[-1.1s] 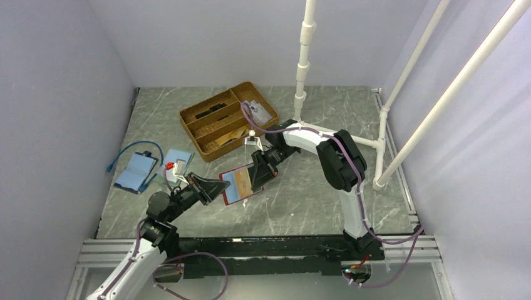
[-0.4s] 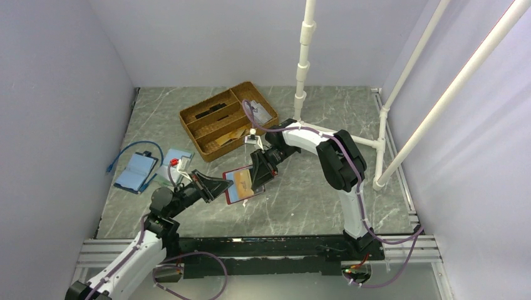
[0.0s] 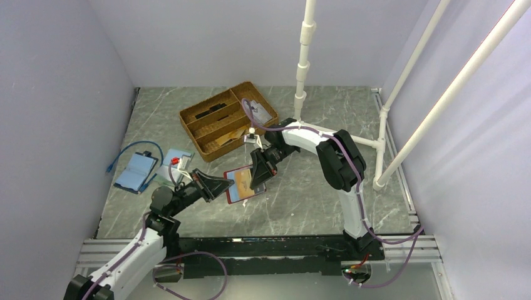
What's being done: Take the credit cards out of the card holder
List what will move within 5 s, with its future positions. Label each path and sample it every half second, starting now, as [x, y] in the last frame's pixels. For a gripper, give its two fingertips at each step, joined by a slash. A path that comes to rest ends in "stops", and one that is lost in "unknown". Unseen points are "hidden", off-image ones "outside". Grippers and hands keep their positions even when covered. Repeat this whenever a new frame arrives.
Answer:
red card holder: [245, 184] [241, 183] [240, 181] [238, 186] [241, 195] stops
orange credit card: [246, 183] [246, 180] [249, 177] [251, 176] [254, 165] hidden hidden hidden [227, 138] stops
robot's left gripper: [233, 180]/[233, 180] [228, 181]/[228, 181] [228, 179]/[228, 179] [226, 180]/[226, 180] [228, 192]/[228, 192] [222, 195]/[227, 192] [207, 196]/[219, 191] [205, 200]/[217, 194] [204, 199]/[217, 192] [204, 197]/[219, 189] [206, 202]/[221, 191]
robot's right gripper: [250, 187]/[250, 187] [251, 185]/[251, 185] [254, 183]/[254, 183] [258, 181]/[258, 181] [260, 180]/[260, 180] [255, 126]/[255, 126] [248, 130]/[248, 130] [245, 133]/[244, 132] [244, 119]/[244, 113] [258, 151]/[262, 134] [292, 165]/[298, 144]

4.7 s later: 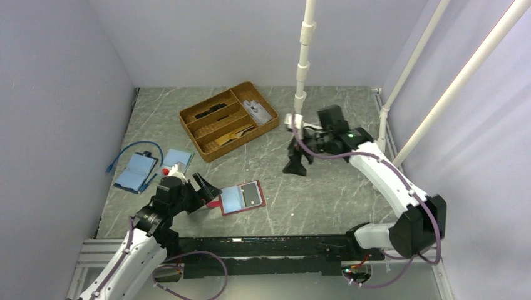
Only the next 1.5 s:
robot's left gripper: [205, 201]/[220, 191] [207, 198]/[223, 188] [201, 174]/[220, 168] [201, 168]/[221, 167]
robot's right gripper: [283, 170]/[287, 149] [291, 157]/[300, 141] [296, 143]/[309, 133] [300, 142]/[312, 131]

